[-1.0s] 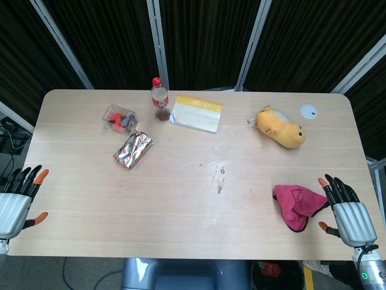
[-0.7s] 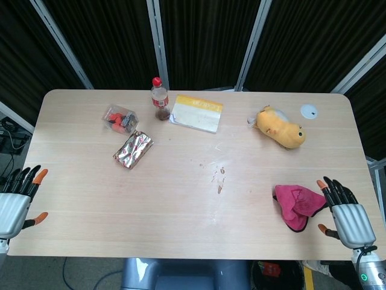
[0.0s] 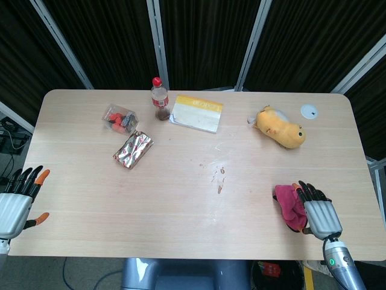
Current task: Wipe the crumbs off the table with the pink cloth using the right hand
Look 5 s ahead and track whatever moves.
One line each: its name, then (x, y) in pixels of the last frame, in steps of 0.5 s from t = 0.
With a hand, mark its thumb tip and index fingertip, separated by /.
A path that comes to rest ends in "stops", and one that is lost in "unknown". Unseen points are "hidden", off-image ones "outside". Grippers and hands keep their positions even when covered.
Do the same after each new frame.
pink cloth: (299, 205) (299, 205) (299, 205) (287, 200) (270, 191) (257, 185) (248, 180) (237, 180) (225, 186) (224, 197) (220, 194)
right robot hand: (298, 227)/(294, 184) (299, 220)/(294, 185) (293, 214)/(289, 185) (281, 201)/(278, 184) (265, 191)/(261, 174) (251, 184)/(248, 167) (240, 179)/(237, 162) (228, 179)/(226, 162) (217, 185)/(214, 168) (215, 197)/(211, 180) (212, 192)/(209, 176)

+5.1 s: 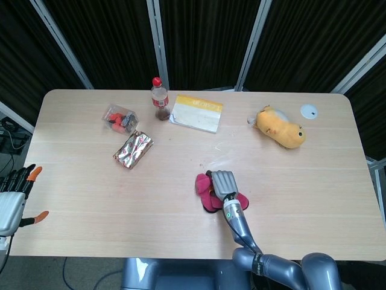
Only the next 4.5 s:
pink cloth: (220, 194) (217, 179) (213, 170) (205, 181) (216, 178) (255, 174) (284, 181) (274, 189) (272, 192) (272, 192)
right robot hand: (211, 191)/(209, 175) (209, 175)/(207, 160) (206, 167)/(204, 151) (197, 180)/(194, 164) (213, 177)/(211, 161) (254, 174)/(254, 156) (286, 182)/(289, 158) (297, 196)/(302, 154) (320, 211)/(326, 167) (329, 223)/(337, 178)

